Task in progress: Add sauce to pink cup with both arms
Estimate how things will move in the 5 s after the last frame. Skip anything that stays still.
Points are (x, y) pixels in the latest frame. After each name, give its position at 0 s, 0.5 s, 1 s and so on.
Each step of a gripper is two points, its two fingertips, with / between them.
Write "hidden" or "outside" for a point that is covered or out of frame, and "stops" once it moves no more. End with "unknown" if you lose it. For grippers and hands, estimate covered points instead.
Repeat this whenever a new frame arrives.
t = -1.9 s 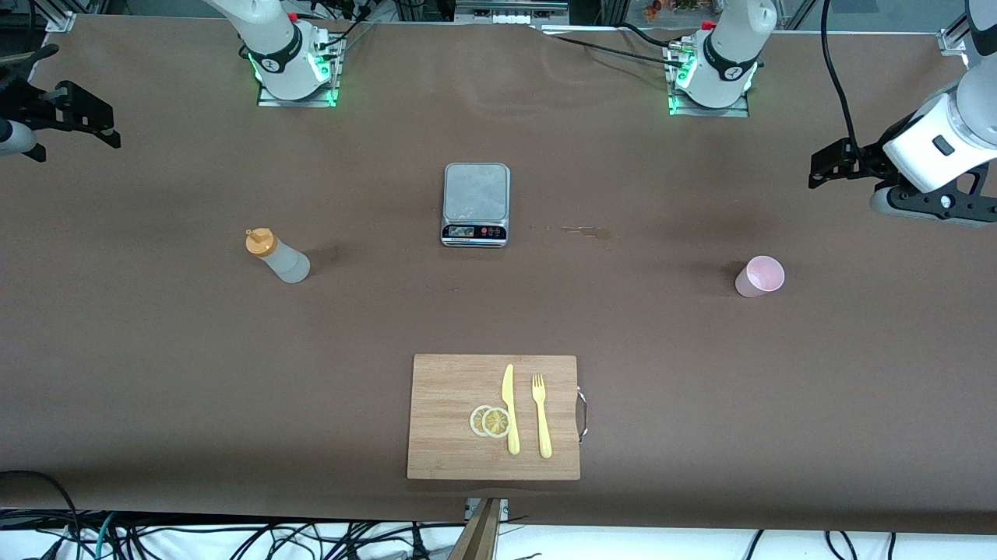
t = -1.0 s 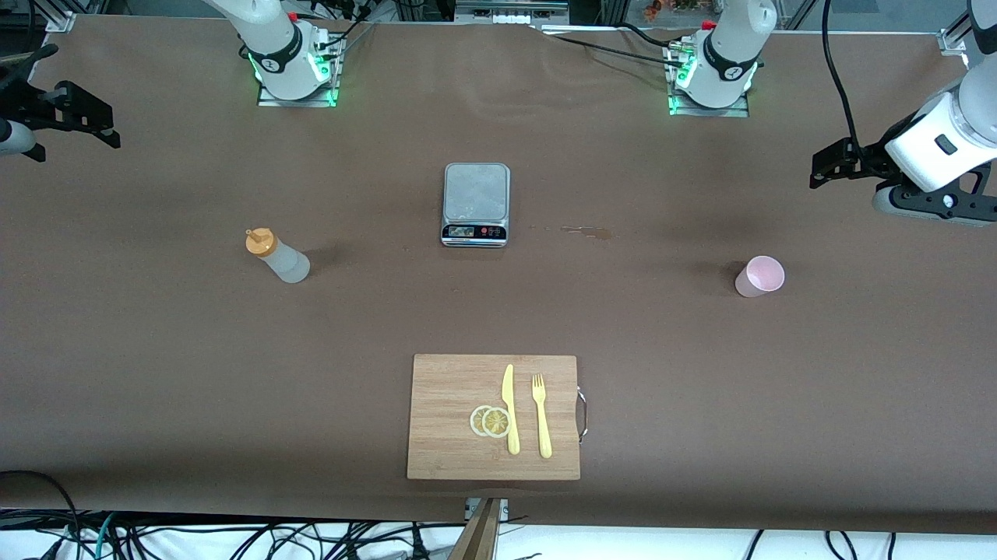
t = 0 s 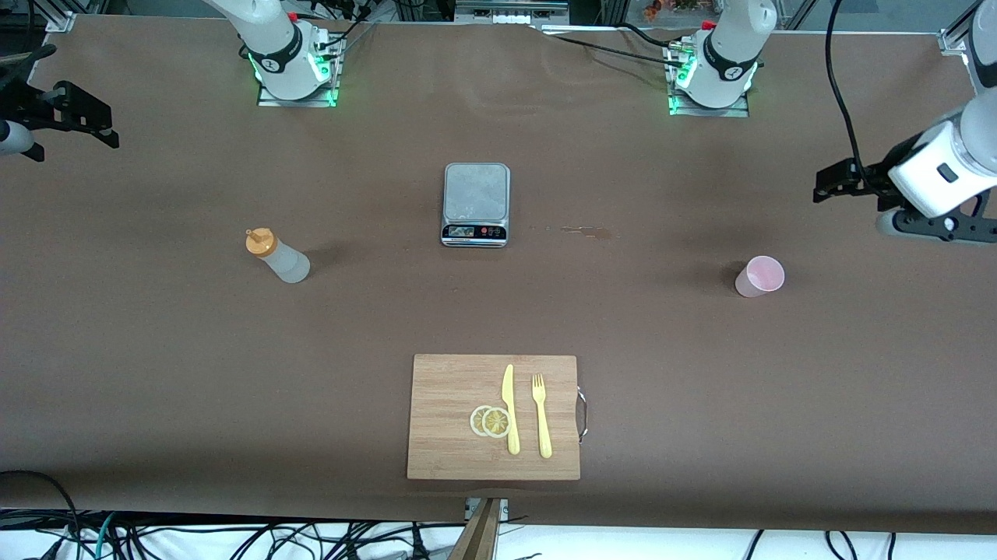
pink cup: (759, 277) (759, 277) (759, 277) (759, 277) (759, 277) (757, 277) (761, 282) (747, 288) (654, 263) (559, 237) (502, 214)
robot's left gripper: (816, 196)/(875, 203) (831, 236)/(884, 244) (801, 283)/(847, 290) (780, 287)/(822, 293) (768, 279)/(809, 285) (775, 282)/(794, 285) (783, 284)/(784, 284) (771, 289)/(772, 289) (669, 279)/(670, 279) (570, 236)/(571, 236) (516, 204)/(517, 204)
robot's right gripper: (44, 154)/(113, 142) (44, 154)/(113, 142) (44, 154)/(113, 142) (48, 157)/(116, 145) (78, 159)/(140, 145) (94, 171)/(153, 156) (88, 189)/(152, 171) stops

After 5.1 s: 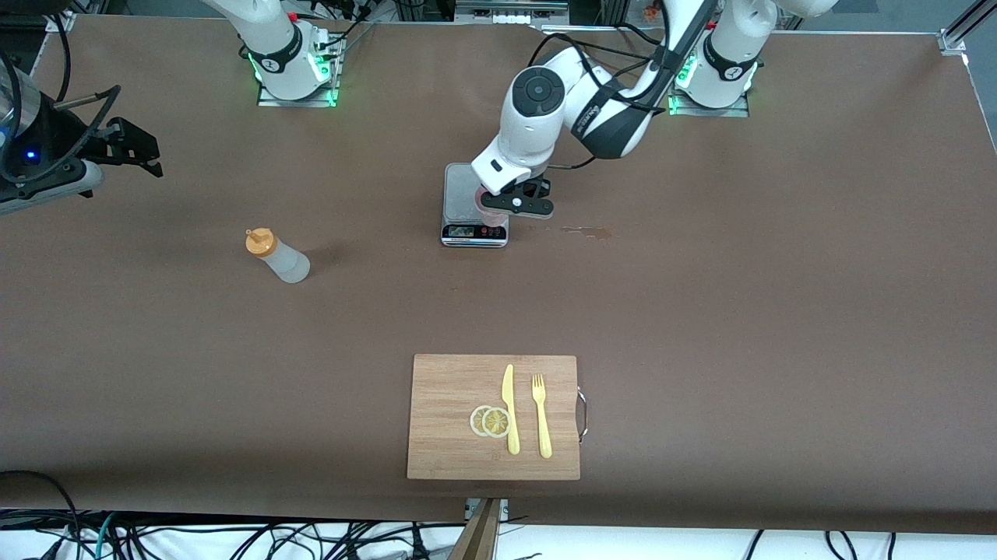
robot's left gripper: (510, 201)/(511, 201) (504, 201)/(505, 201) (498, 194)/(499, 194) (483, 197)/(506, 200) (531, 208)/(583, 206) (745, 235)/(797, 229) (849, 203)/(907, 206) (823, 198)/(881, 206) (803, 192)/(862, 203) (801, 186)/(860, 197) (799, 181)/(858, 191)
robot's right gripper: (91, 190)/(156, 172) (91, 190)/(155, 172) (90, 190)/(155, 172) (89, 190)/(153, 172) (101, 184)/(161, 165) (142, 213)/(184, 173) (168, 254)/(181, 207) (226, 268)/(221, 223) (265, 269)/(257, 229) (288, 262)/(282, 225) (296, 257)/(293, 232)

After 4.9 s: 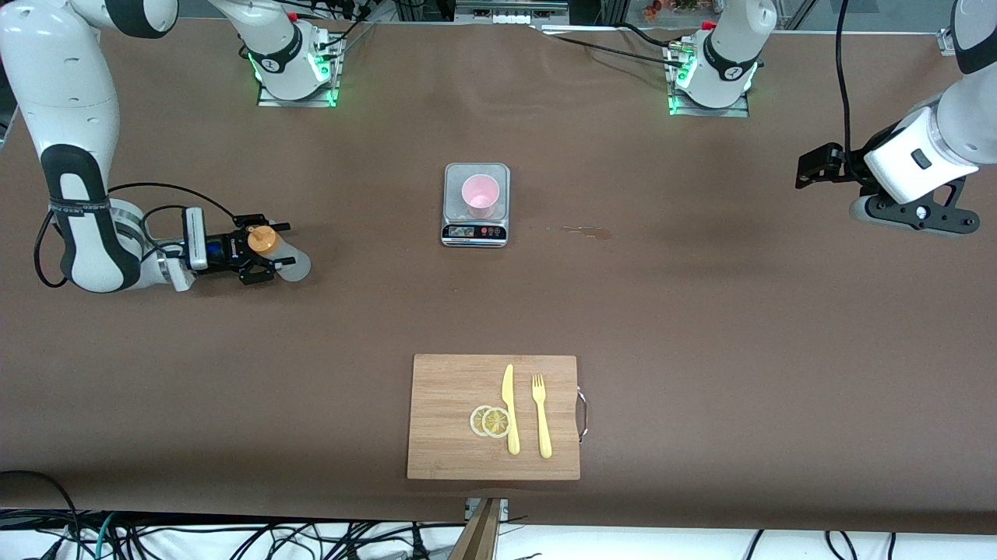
sauce bottle with orange cap: (280, 255) (285, 253) (291, 245) (333, 227) (373, 208) (399, 180) (406, 162) (411, 156) (416, 156) (394, 170) (370, 187)
robot's right gripper: (294, 259)/(290, 227) (307, 257)/(306, 246) (313, 254)/(312, 245) (357, 234)/(357, 225) (383, 218)/(385, 209) (415, 194)/(418, 186) (416, 181)/(420, 173) (419, 174)/(422, 166) (418, 174)/(421, 167) (416, 175)/(419, 167) (373, 196)/(376, 187)

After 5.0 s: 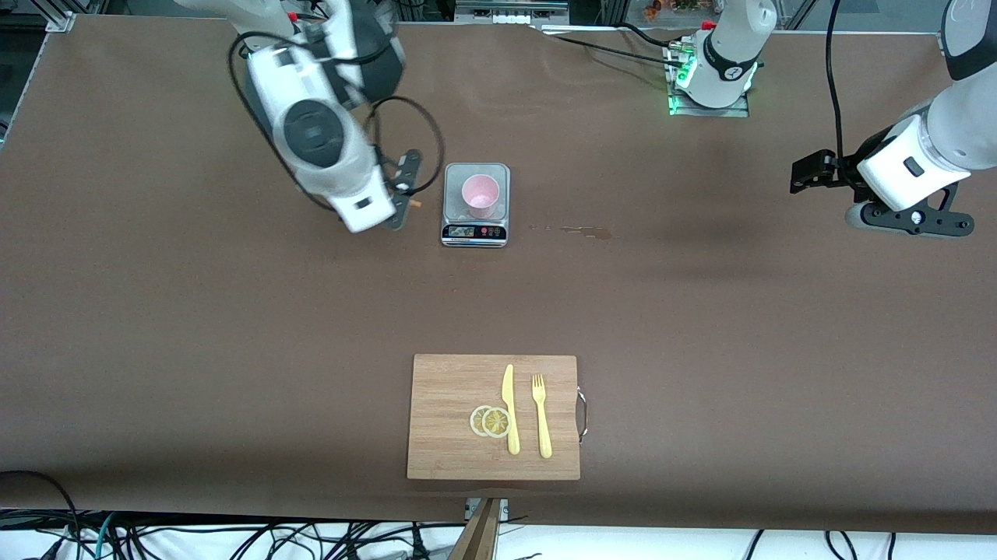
sauce bottle with orange cap: (368, 188) (340, 210) (312, 232) (289, 254) (320, 257) (346, 256) (352, 254) stops
robot's right gripper: (367, 199)/(370, 189) (326, 224)/(327, 214) (314, 246)/(313, 236) (317, 255)/(314, 246) (344, 252)/(343, 245) (372, 251)/(371, 244) (378, 252)/(376, 235) (340, 265)/(334, 226) (277, 256)/(265, 214) (196, 237)/(197, 186) (142, 196)/(167, 148)

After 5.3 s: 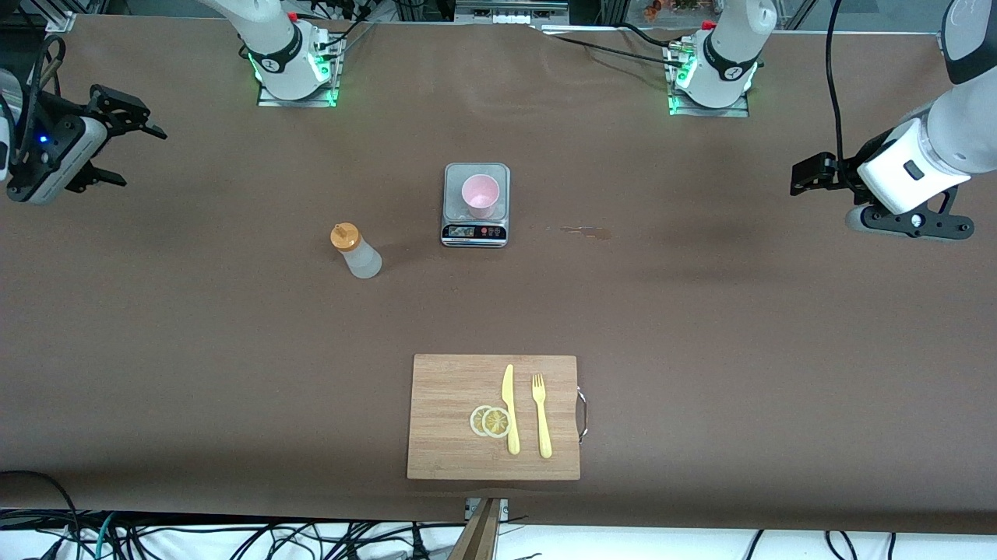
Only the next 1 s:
robot's right gripper: (122, 177)/(161, 135) (100, 154)/(156, 125) (81, 153)/(138, 129)

